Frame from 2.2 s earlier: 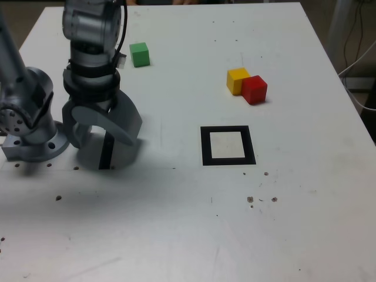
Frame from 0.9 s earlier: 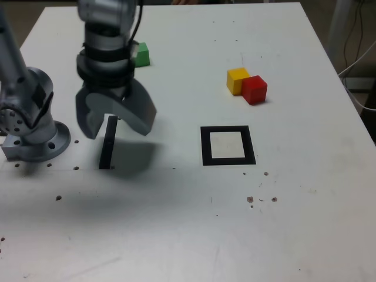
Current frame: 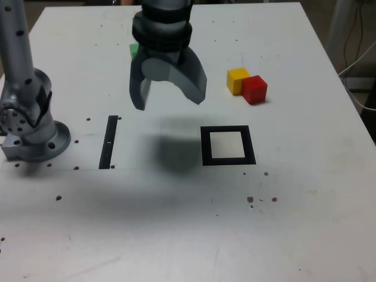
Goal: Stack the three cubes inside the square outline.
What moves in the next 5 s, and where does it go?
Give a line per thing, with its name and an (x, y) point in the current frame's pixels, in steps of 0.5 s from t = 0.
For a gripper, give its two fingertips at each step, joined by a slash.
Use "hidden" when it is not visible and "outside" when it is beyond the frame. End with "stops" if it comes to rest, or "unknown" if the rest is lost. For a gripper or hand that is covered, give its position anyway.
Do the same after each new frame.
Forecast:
red cube: (254, 90) (254, 90) (254, 90) (254, 90) (254, 90) (254, 90) (254, 90) (251, 90) (249, 86) (244, 90) (235, 105)
gripper: (197, 115)/(145, 103) (224, 98)/(172, 88) (257, 89)/(207, 84) (277, 82)/(231, 80) (277, 94)/(236, 91) (277, 104)/(240, 102) (265, 106)/(241, 105) (254, 105)/(241, 104) (255, 107)/(242, 106) (244, 98)/(229, 97) (215, 120)/(198, 116)

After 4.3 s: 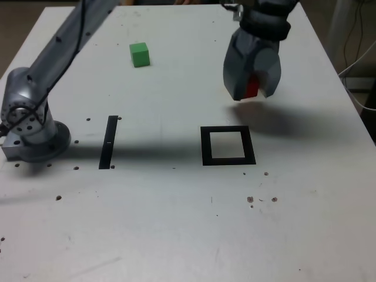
red cube: (247, 84) (239, 99) (230, 115) (224, 128) (228, 135) (232, 137) stops
gripper: (254, 99)/(239, 98) (224, 107)/(208, 104) (216, 135)/(198, 131) (232, 145)/(214, 142) (233, 152)/(215, 147) (261, 158)/(213, 146) (255, 157)/(208, 145) (253, 131)/(204, 121) (258, 94)/(208, 87) (263, 60)/(211, 57) (258, 48)/(213, 46)

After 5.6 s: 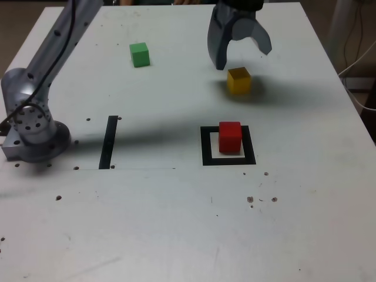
yellow cube: (239, 81) (237, 81) (236, 82) (234, 80) (231, 76) (227, 71) (224, 77) (226, 99) (229, 113) (229, 118) (233, 120)
gripper: (261, 68)/(221, 65) (255, 89)/(221, 84) (236, 94)/(221, 91) (236, 95)/(222, 93) (239, 92)/(224, 89) (235, 81)/(218, 78) (230, 93)/(211, 89) (232, 115)/(212, 110) (234, 132)/(215, 126) (234, 135)/(215, 129) (262, 142)/(213, 126)

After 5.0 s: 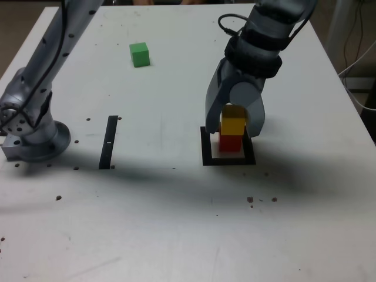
gripper: (262, 142)/(213, 126) (259, 140)/(210, 124) (246, 101)/(196, 89) (215, 77)/(169, 65) (192, 57)/(150, 42) (181, 36)/(140, 24) (158, 34)/(118, 25) (157, 62)/(120, 54) (146, 67)/(127, 63) (138, 64)/(127, 61) (141, 65)/(130, 62)

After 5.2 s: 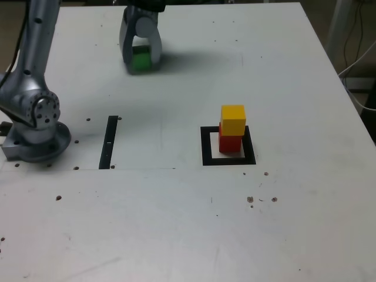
green cube: (141, 58) (159, 54) (177, 51) (195, 48) (215, 74) (227, 93) (229, 99) (232, 102) stops
gripper: (144, 66)/(133, 63) (162, 55)/(150, 52) (183, 54)/(170, 51) (201, 60)/(186, 57) (223, 89)/(208, 85) (232, 103)/(217, 99) (245, 116)/(217, 107) (268, 121)/(216, 104) (266, 100)/(211, 85) (214, 62)/(155, 52) (163, 79)/(106, 67)

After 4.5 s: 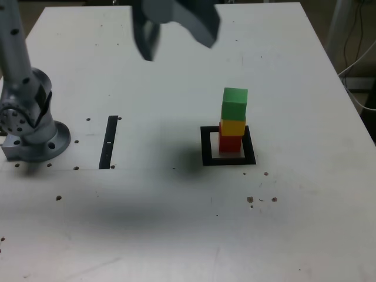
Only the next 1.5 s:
gripper: (214, 62)/(155, 52) (163, 79)/(106, 67) (142, 111)/(90, 99) (142, 132)/(91, 125)

